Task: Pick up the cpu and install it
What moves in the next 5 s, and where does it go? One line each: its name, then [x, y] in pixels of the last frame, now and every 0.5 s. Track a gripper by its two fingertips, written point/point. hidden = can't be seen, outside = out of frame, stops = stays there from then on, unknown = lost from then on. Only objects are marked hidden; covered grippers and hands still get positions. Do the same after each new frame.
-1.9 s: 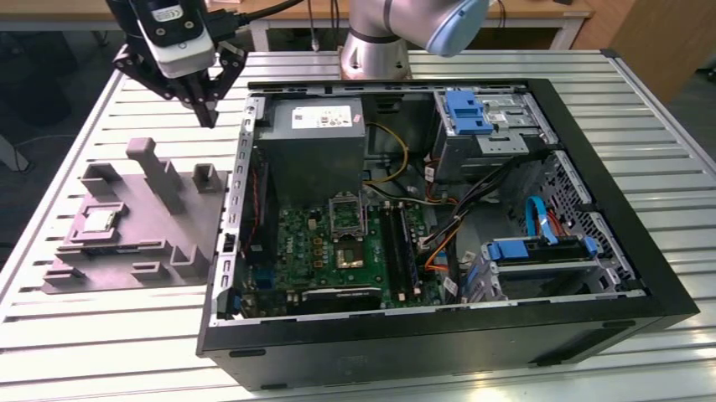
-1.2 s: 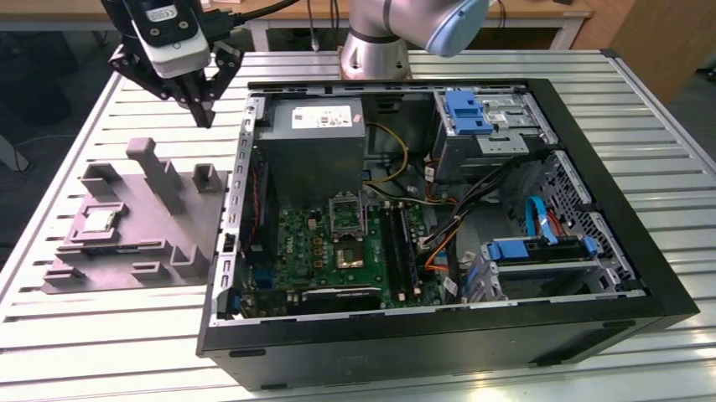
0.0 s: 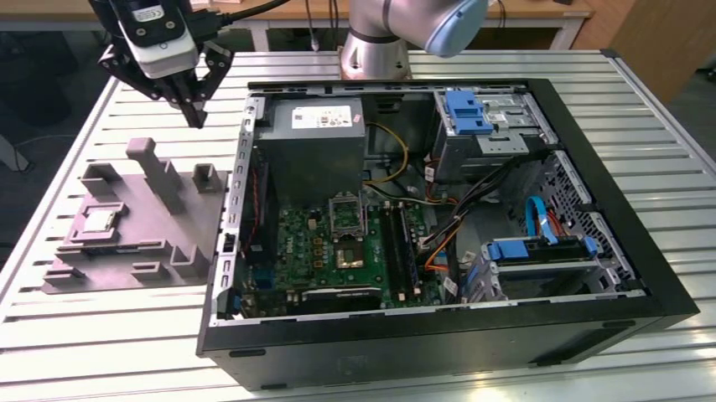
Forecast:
gripper: [201, 128]/[200, 128] [197, 128]/[197, 128] [194, 128]/[193, 128] [190, 128]/[190, 128] [187, 128]/[186, 128] [182, 129]/[181, 129] [176, 129]/[175, 129] [172, 129]/[171, 129] [169, 129]/[168, 129] [165, 130]/[165, 130] [162, 130]/[161, 130]

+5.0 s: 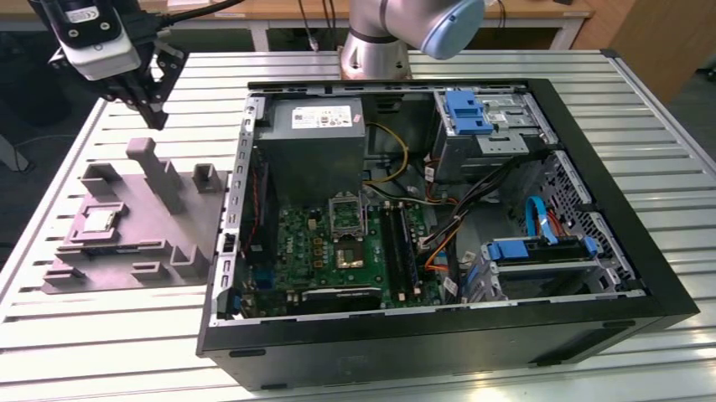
gripper: [162, 130]/[161, 130] [158, 130]/[157, 130] [155, 130]/[154, 130] [149, 130]/[148, 130] [140, 131]/[139, 131] [136, 131]/[135, 131] [131, 131]/[131, 131] [126, 132]/[126, 132] stops

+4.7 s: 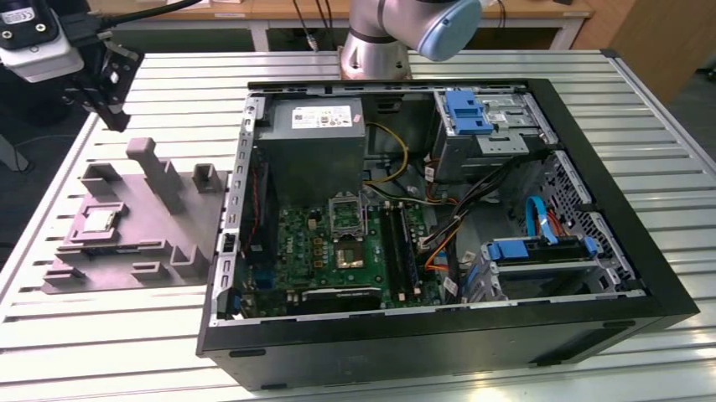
gripper: [123, 132]/[123, 132] [120, 132]/[119, 132] [115, 132]/[115, 132] [111, 133]/[110, 133] [107, 133]/[106, 133] [102, 134]/[102, 134] [97, 134]/[97, 134] [92, 135]/[91, 135] [87, 135]/[86, 135] stops

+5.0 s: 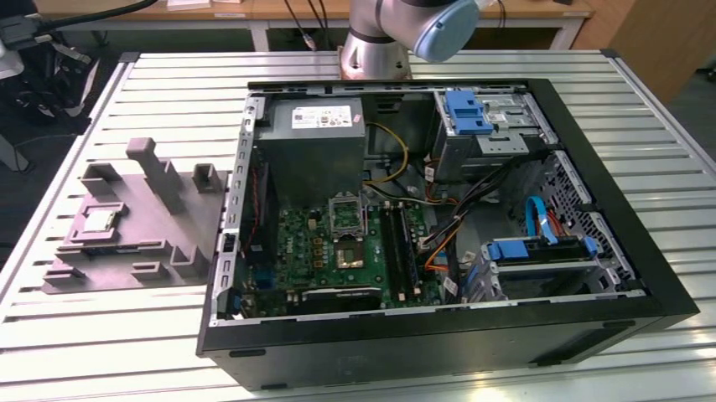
gripper: [84, 135]/[84, 136] [83, 136]/[83, 136] [80, 136]/[79, 136] [74, 136]/[74, 136] [67, 136]/[66, 136] [59, 136]/[58, 136] [49, 136]/[48, 136] [43, 135]/[42, 135] stops

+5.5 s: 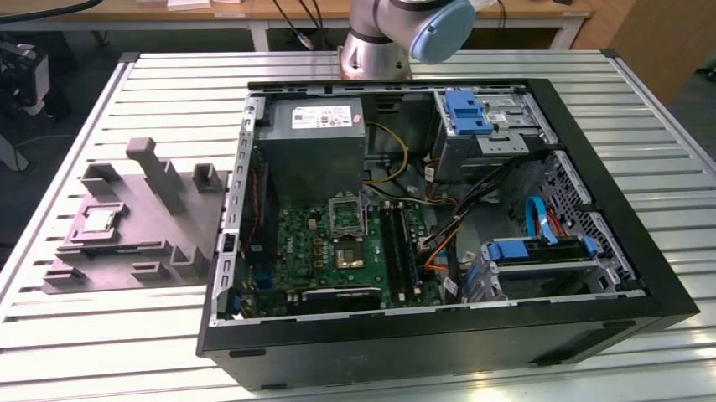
gripper: [45, 135]/[37, 135] [54, 134]/[26, 135] [60, 133]/[16, 133] [64, 131]/[8, 131] [64, 131]/[8, 131] [66, 130]/[8, 134] [67, 132]/[9, 136] [69, 134]/[12, 138] stops

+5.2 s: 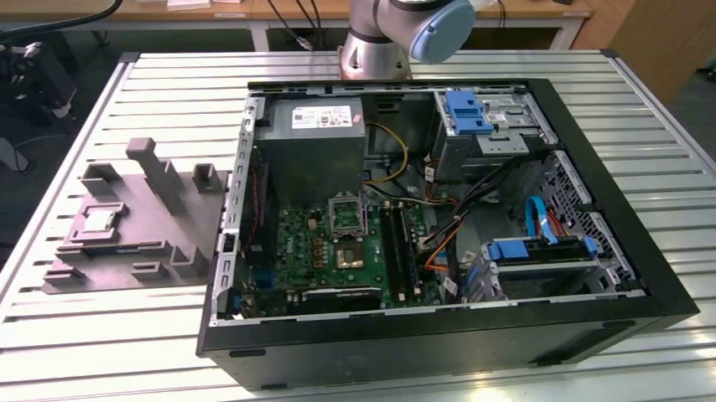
gripper: [71, 137]/[14, 140] [74, 139]/[17, 143] [74, 139]/[17, 143] [74, 139]/[17, 143] [74, 140]/[17, 143] [75, 143]/[18, 147] [74, 148]/[17, 152] [77, 156]/[20, 159] stops

